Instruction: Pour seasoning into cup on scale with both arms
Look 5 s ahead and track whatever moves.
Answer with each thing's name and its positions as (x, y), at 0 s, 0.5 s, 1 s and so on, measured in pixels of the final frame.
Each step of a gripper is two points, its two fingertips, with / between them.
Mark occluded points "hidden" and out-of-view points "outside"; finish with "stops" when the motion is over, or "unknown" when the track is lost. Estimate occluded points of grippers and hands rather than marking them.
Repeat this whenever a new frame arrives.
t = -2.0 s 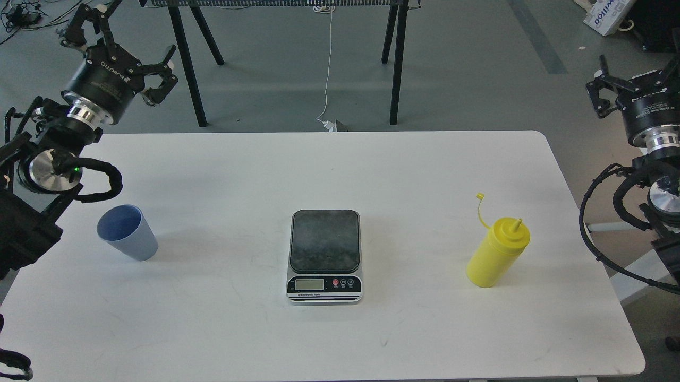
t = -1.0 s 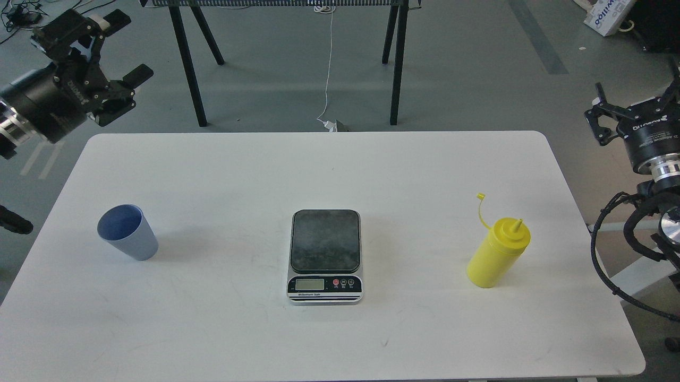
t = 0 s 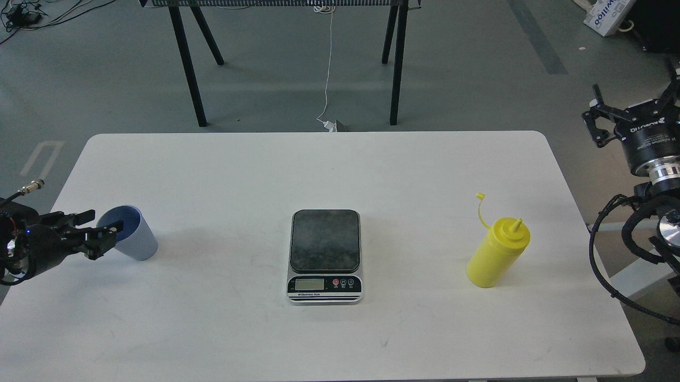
blue plastic cup: (127, 232) (135, 206) (197, 163) (318, 184) (330, 232) (324, 229) (326, 224) stops
robot's left gripper: (118, 223)/(99, 215) (118, 211)/(117, 210) (169, 150)/(168, 150) (319, 172)/(318, 171) (326, 214)/(326, 212) (319, 218)/(317, 209) (321, 227)/(316, 198) (331, 211)/(323, 174) (365, 156)/(344, 117) outside/(279, 18) outside/(199, 4)
robot's right gripper: (669, 58)/(603, 83) (670, 59)/(603, 83) (674, 61)/(607, 84) outside/(651, 89) outside/(663, 92) outside/(663, 92) outside/(665, 94) outside/(666, 92) outside/(667, 90) outside/(638, 121) (642, 238)/(583, 249)

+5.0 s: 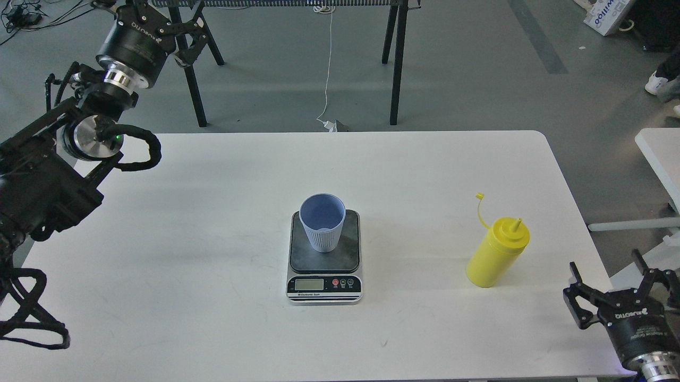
yellow squeeze bottle: (498, 251) (498, 251) (499, 251) (501, 251) (499, 242) (485, 152) (399, 100) (319, 116) (314, 132) (335, 130) (441, 77)
robot's left gripper: outside/(195, 7) outside/(196, 36) outside/(190, 33) outside/(182, 27) outside/(177, 20) outside/(169, 13) outside/(171, 19) outside/(183, 39) outside/(179, 36) outside/(179, 34) outside/(183, 32)
robot's right gripper: (634, 256)/(576, 266) (559, 275)/(510, 287) (535, 240)/(489, 253) (519, 236)/(476, 245) (504, 226)/(484, 230) (485, 106)/(467, 118) (370, 75)/(371, 91) (289, 111)/(302, 115) (286, 137)/(300, 133) (291, 142)/(304, 136) (392, 27)/(401, 36)

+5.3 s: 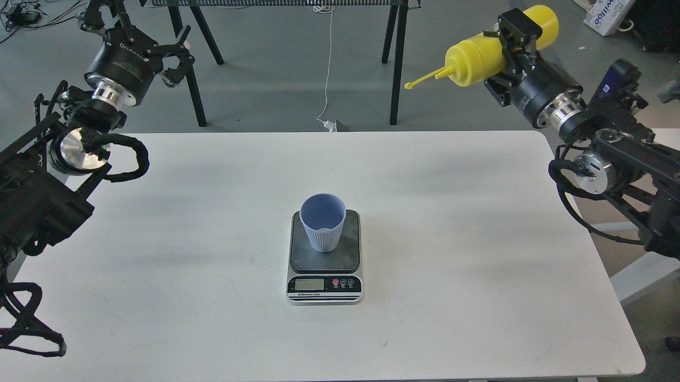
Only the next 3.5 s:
yellow squeeze bottle: (500, 47) (530, 108) (515, 191) (501, 221) (498, 232) (498, 244) (498, 251) (498, 251)
robot's left gripper: outside/(184, 30) outside/(188, 25) outside/(192, 26) outside/(185, 15) outside/(181, 12) outside/(180, 10) outside/(184, 7) outside/(173, 6)
robot's right gripper: (479, 20)/(477, 37) (541, 74)/(522, 86) (513, 181)/(493, 184) (516, 205)/(486, 209) (514, 214)/(471, 223) (517, 258)/(473, 269) (580, 275)/(531, 291) outside/(642, 102)

